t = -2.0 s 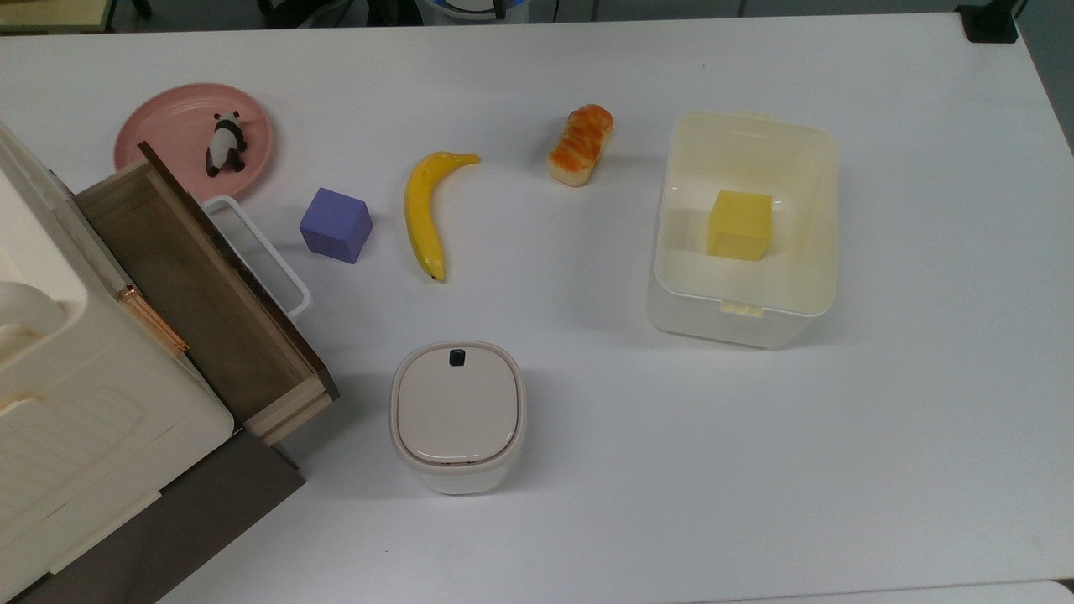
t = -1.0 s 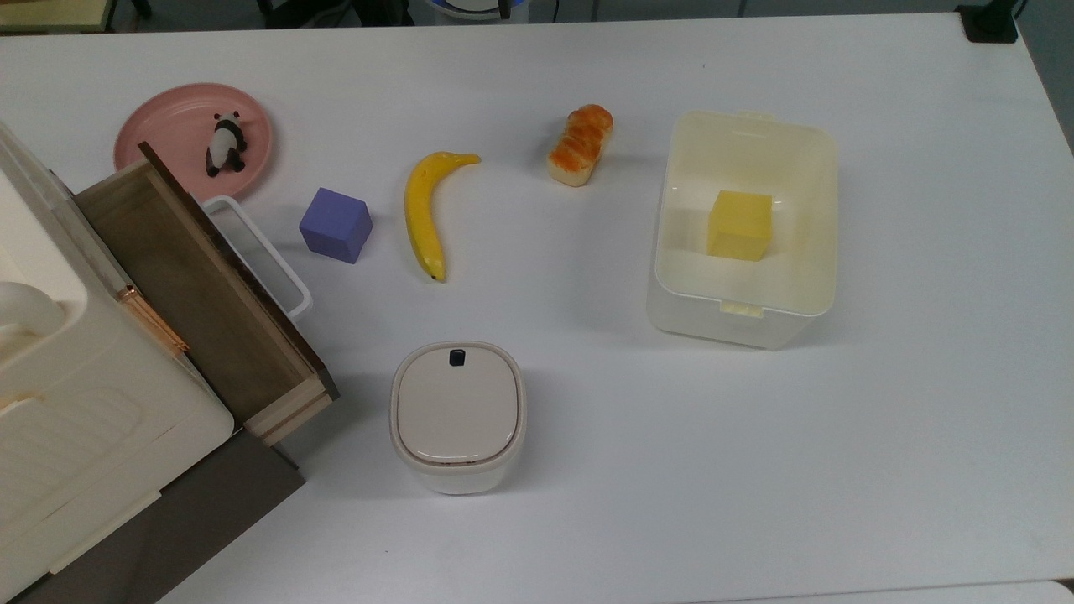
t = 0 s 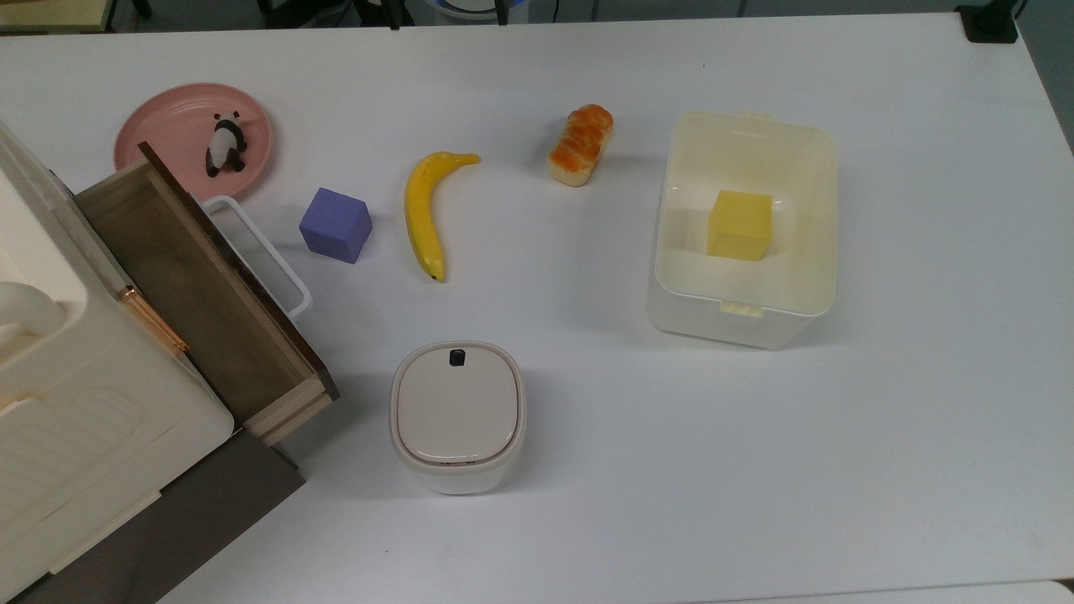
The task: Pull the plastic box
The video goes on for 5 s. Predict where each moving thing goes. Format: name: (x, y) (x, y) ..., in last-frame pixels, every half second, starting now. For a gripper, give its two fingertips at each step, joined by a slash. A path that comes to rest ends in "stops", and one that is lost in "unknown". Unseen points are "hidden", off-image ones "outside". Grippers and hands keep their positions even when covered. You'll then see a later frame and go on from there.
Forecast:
purple cube: (336, 225) (336, 225) (336, 225) (336, 225) (336, 225) (336, 225) (331, 227) (341, 233) (352, 247) (359, 263) (359, 263)
gripper: (400, 23)/(498, 19) (383, 77)/(476, 81) (310, 104)/(394, 121) (276, 164)/(351, 186) (285, 189)/(357, 210) (295, 209)/(364, 229) (304, 217)/(348, 229) (318, 230)/(364, 241) (325, 229)/(372, 239) (316, 223)/(389, 240) (439, 243)/(515, 243)

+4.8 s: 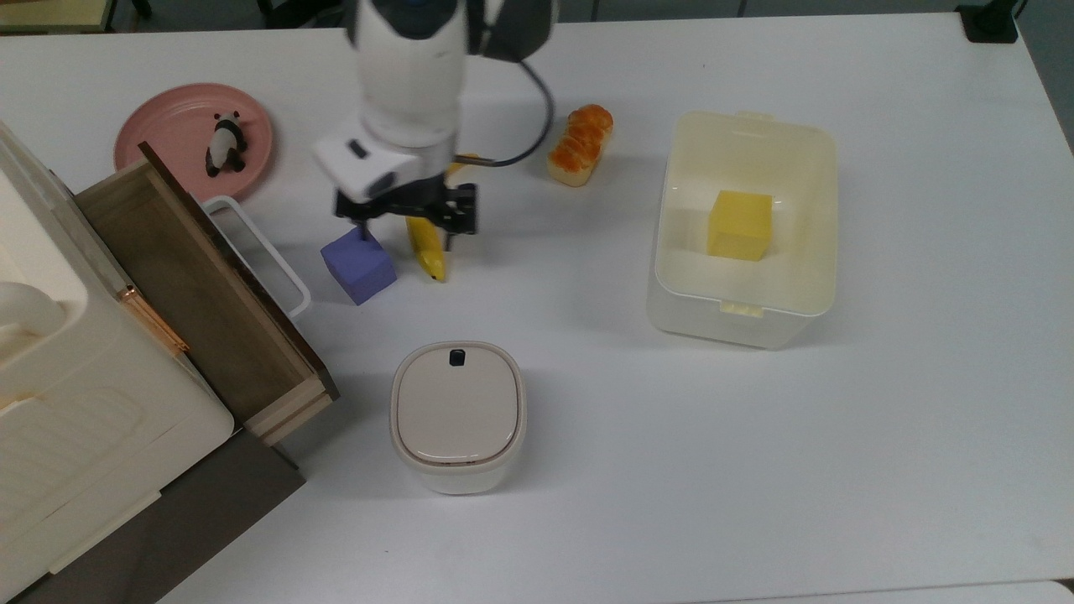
translucent plastic box: (743, 230) (743, 230) (743, 230) (743, 230) (743, 230) (743, 230) (724, 232) (685, 232) (655, 233) stops
yellow cube: (740, 225) (740, 225) (740, 225) (740, 225) (740, 225) (740, 225) (723, 226) (687, 227) (661, 229) stops
gripper: (366, 234)/(441, 245) (491, 247)/(571, 242) (612, 226)/(694, 207) (686, 204)/(729, 157) (695, 203)/(713, 147) (678, 221)/(694, 165) (656, 225)/(673, 170) (615, 235)/(636, 181) (575, 238)/(602, 187) (592, 212)/(654, 186) (472, 101)/(567, 102)

